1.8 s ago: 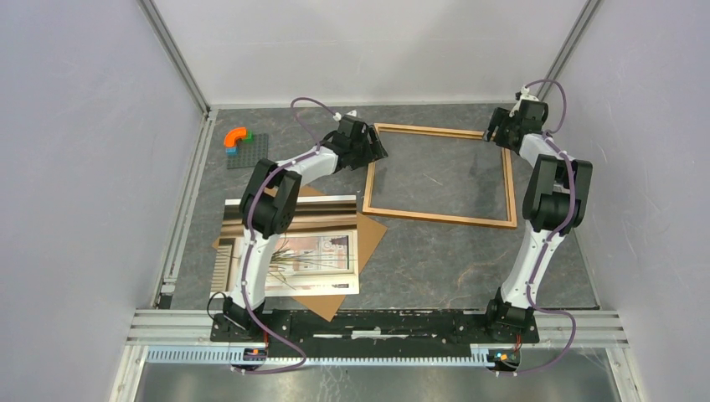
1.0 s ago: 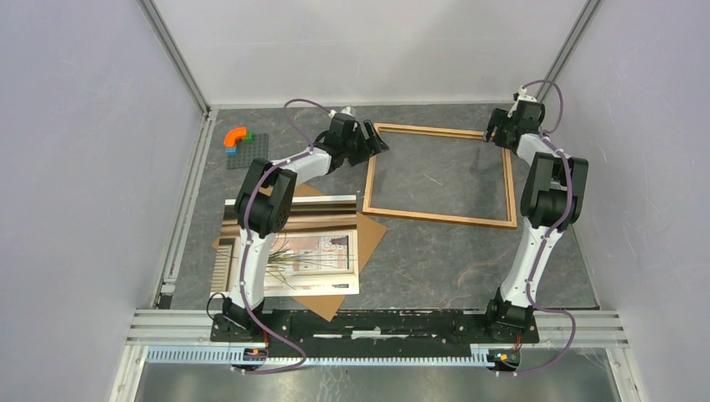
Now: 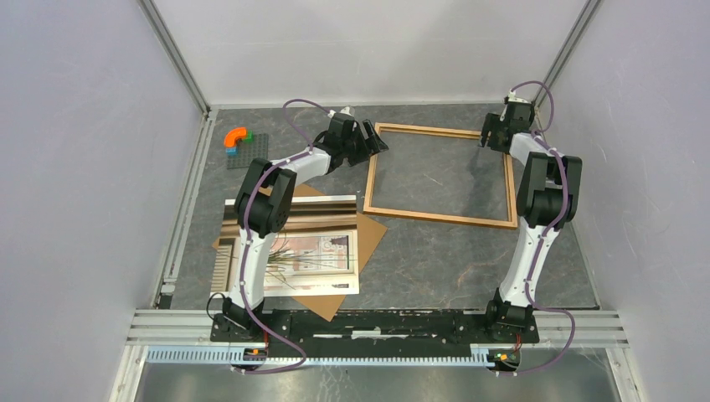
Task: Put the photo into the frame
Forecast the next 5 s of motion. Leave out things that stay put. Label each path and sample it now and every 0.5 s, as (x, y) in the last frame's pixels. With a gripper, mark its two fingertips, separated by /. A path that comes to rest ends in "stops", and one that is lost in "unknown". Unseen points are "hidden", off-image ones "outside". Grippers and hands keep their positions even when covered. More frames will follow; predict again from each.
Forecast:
wooden picture frame: (440, 173) (441, 173) (442, 173) (442, 173) (442, 173) (442, 173) (443, 171) (444, 170) (445, 169) (453, 170) (460, 171)
robot's left gripper: (369, 157)/(387, 147) (369, 157)/(387, 147) (371, 157)/(388, 147) (371, 157)/(388, 147) (371, 158)/(388, 147) (371, 158)/(388, 147) (371, 158)/(388, 147) (371, 158)/(388, 147) (371, 158)/(387, 148) (383, 162)/(400, 153) (324, 160)/(347, 148)
robot's right gripper: (485, 143)/(506, 148) (482, 138)/(503, 143) (429, 137)/(447, 141) (411, 135)/(424, 141) (463, 132)/(483, 138) (482, 131)/(503, 135) (486, 137)/(507, 141) (486, 133)/(508, 140) (478, 133)/(500, 140) (429, 163)/(451, 164) (412, 215)/(432, 213)

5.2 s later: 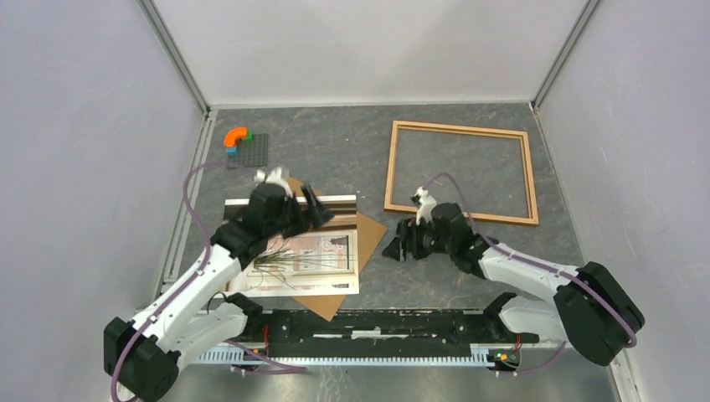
printed photo: (288, 245) (288, 245) (288, 245) (287, 245) (287, 245) (286, 241) (319, 221) (452, 121) (515, 133) (502, 155) (476, 166)
robot's left gripper: (308, 222)/(332, 212) (296, 269)/(321, 256) (299, 265)/(322, 250) (300, 263)/(323, 248) (300, 263)/(323, 248) (302, 254)/(324, 241) (301, 227)/(325, 220) (309, 220)/(333, 219) stops
robot's right gripper: (383, 252)/(399, 247) (362, 279)/(375, 278) (349, 285)/(358, 286) (341, 276)/(349, 280) (339, 265)/(344, 268) (337, 262)/(337, 262) (365, 225)/(365, 225) (502, 143)/(502, 143) (572, 138)/(572, 138) (470, 183)/(470, 183) (433, 188)/(433, 188)

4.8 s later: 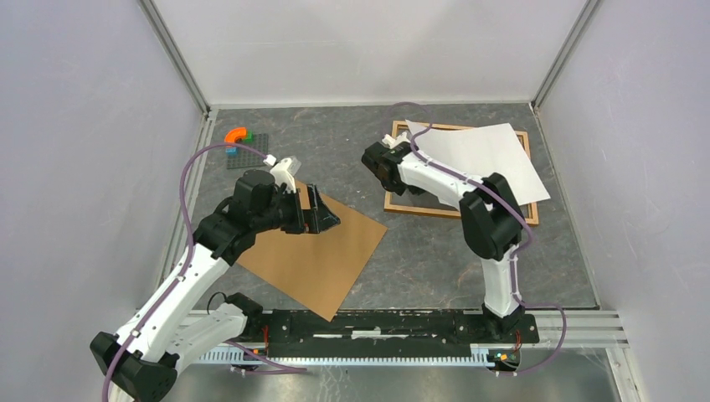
robot's left gripper: (314, 220)/(339, 220) (314, 221)/(339, 221) (315, 223)/(340, 223) (316, 225)/(341, 226) (316, 225)/(340, 226) (315, 226)/(339, 227) (314, 226)/(339, 227) (314, 227)/(338, 228) (305, 226)/(331, 226) (288, 266)/(316, 256) (286, 286)/(312, 268)
robot's right gripper: (443, 182)/(443, 182) (430, 196)/(430, 196) (416, 183)/(416, 183) (425, 180)/(425, 180) (428, 180)/(428, 180) (423, 185)/(423, 185) (423, 188)/(423, 188) (420, 186)/(427, 186) (377, 182)/(404, 176) (355, 226)/(373, 214) (380, 233)/(399, 231)

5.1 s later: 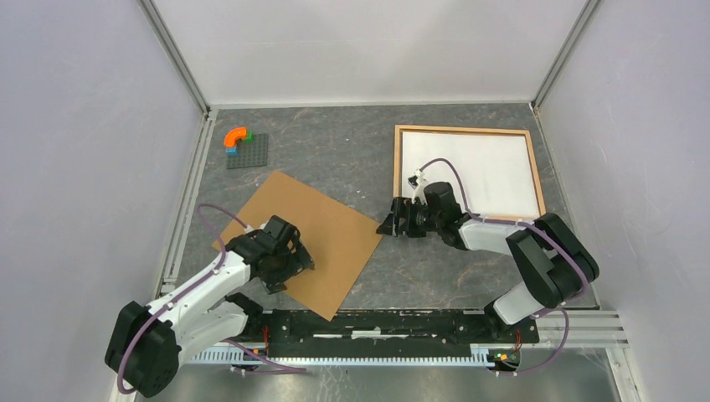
brown backing board: (301, 240) (297, 239) (301, 233) (302, 233) (302, 234) (304, 233) (310, 228) (311, 228) (313, 229) (318, 228) (324, 225)
robot's left gripper: (286, 286)/(312, 268) (287, 286)/(312, 268) (294, 279)/(320, 263) (283, 288)/(308, 269) (288, 290)/(312, 269) (296, 288)/(320, 267) (307, 282)/(329, 260) (311, 281)/(331, 259) (315, 283)/(335, 261) (315, 285)/(335, 263) (321, 277)/(341, 255)
robot's right gripper: (378, 231)/(396, 231) (361, 226)/(375, 230) (353, 222)/(368, 224) (350, 207)/(368, 195) (349, 217)/(365, 207) (348, 219)/(361, 208) (365, 211)/(383, 198) (361, 206)/(379, 192) (359, 206)/(376, 195) (363, 205)/(381, 195) (389, 207)/(414, 195)

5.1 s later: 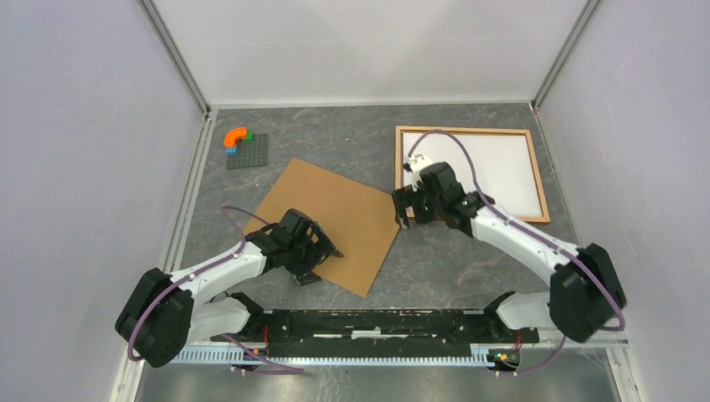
brown backing board: (325, 224) (327, 223) (328, 222) (326, 219) (321, 216) (320, 192) (317, 174) (323, 160) (338, 145) (371, 100) (457, 112)
robot's left gripper: (320, 277)/(341, 255) (322, 275)/(343, 255) (326, 274)/(346, 254) (328, 273)/(348, 254) (324, 274)/(345, 256) (309, 239)/(330, 228) (290, 222)/(314, 212) (276, 215)/(292, 198) (273, 204)/(290, 188) (286, 201)/(306, 185) (293, 200)/(315, 185)
robot's right gripper: (397, 219)/(423, 208) (383, 247)/(400, 246) (376, 240)/(387, 246) (366, 233)/(372, 240) (369, 236)/(370, 236) (372, 213)/(372, 213) (379, 168)/(379, 168) (373, 185)/(373, 185) (389, 165)/(389, 165) (404, 116)/(404, 116) (450, 111)/(450, 111)

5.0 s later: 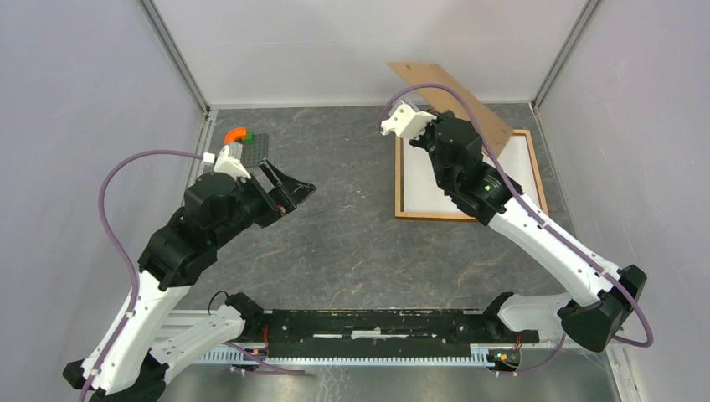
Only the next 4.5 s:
brown backing board: (453, 111) (486, 130) (482, 144) (477, 152) (476, 156) (477, 157) (478, 158) stops
robot's left gripper: (292, 200)/(314, 185) (306, 204)/(329, 190) (308, 205)/(330, 191) (310, 206)/(333, 193) (311, 207)/(334, 195) (311, 207)/(335, 195) (311, 209)/(335, 198) stops
robot's right gripper: (448, 110)/(448, 110) (466, 122)/(466, 122) (443, 130)/(443, 130) (437, 139)/(437, 139) (434, 145)/(434, 145) (434, 145)/(434, 145) (431, 146)/(431, 146) (432, 145)/(433, 144) (430, 145)/(430, 145) (433, 155)/(433, 155)

